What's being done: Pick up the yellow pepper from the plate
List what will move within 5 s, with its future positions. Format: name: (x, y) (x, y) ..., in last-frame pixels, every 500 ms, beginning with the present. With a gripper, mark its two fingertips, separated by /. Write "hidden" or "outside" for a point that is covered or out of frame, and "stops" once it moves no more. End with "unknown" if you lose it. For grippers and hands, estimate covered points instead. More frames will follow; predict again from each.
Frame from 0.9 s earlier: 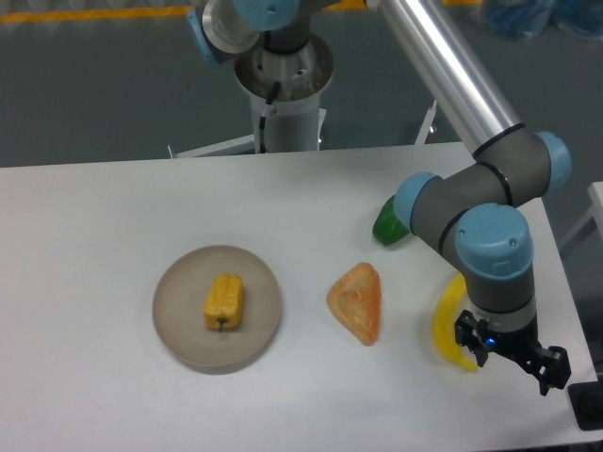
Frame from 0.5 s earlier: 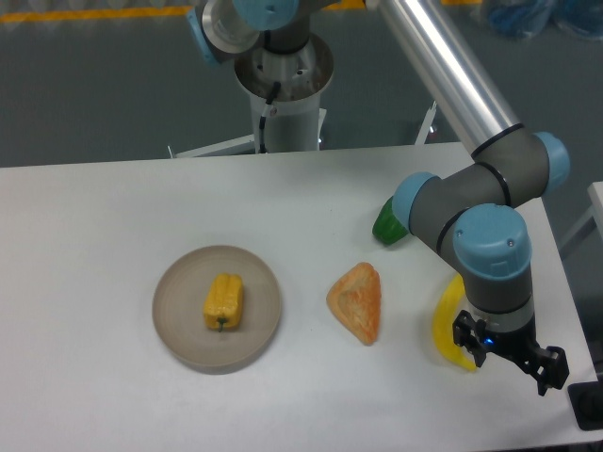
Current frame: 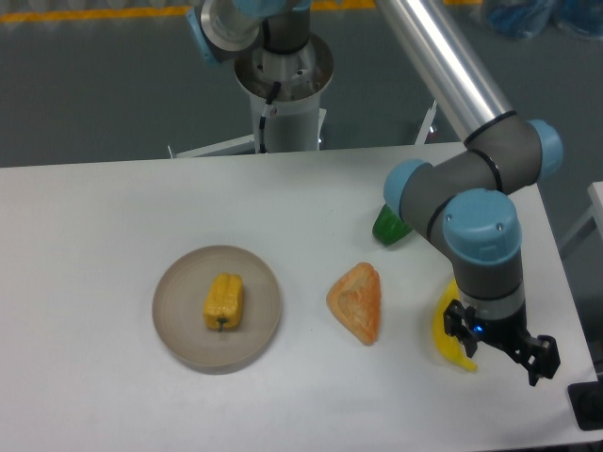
yellow pepper: (223, 301) (223, 301) (223, 301) (223, 301) (223, 301) (223, 301) (223, 302) (221, 304) (220, 307) (233, 306) (300, 291)
gripper: (538, 382)/(478, 355) (504, 328)/(447, 305) (425, 269)/(370, 250) (325, 271)/(270, 261) (276, 295)/(223, 286) (260, 294)/(210, 285) (252, 297)/(203, 286) (248, 303)/(200, 292) (239, 305)/(212, 299) (238, 310)/(211, 303) (311, 301)/(283, 294)

